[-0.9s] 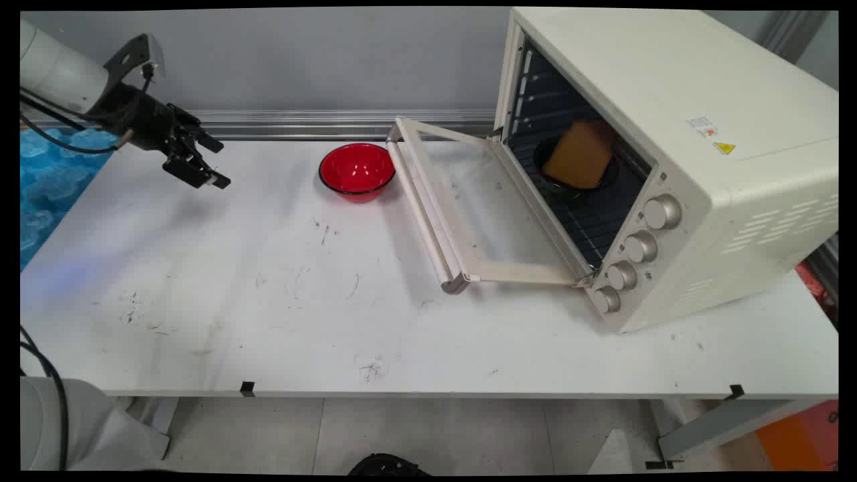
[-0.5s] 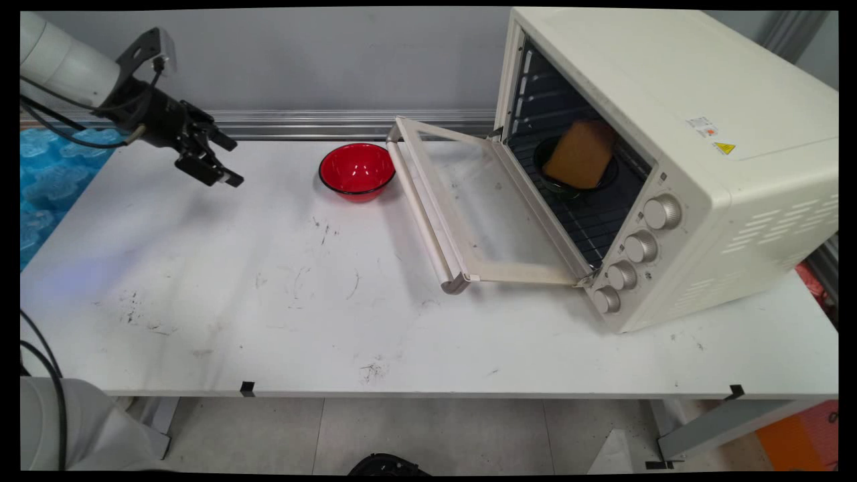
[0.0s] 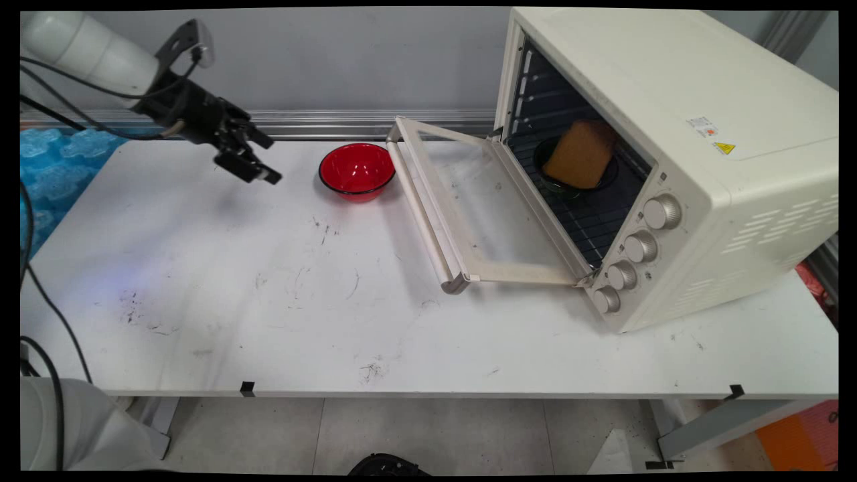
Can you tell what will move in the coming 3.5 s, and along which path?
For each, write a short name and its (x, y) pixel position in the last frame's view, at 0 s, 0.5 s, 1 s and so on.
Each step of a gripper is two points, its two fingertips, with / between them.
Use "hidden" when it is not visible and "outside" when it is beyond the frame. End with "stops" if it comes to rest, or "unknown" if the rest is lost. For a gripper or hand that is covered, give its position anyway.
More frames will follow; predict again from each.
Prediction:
cream oven door with glass window: (481, 204) (481, 204) (481, 204) (481, 204) (481, 203) (484, 199) (494, 186) (518, 168)
black robot gripper: (277, 179)/(270, 143) (321, 183)/(313, 148) (362, 197)/(355, 171) (396, 210)/(390, 193) (414, 215)/(410, 206) (426, 210)/(422, 202) (447, 185)/(443, 179) (465, 148)/(461, 142)

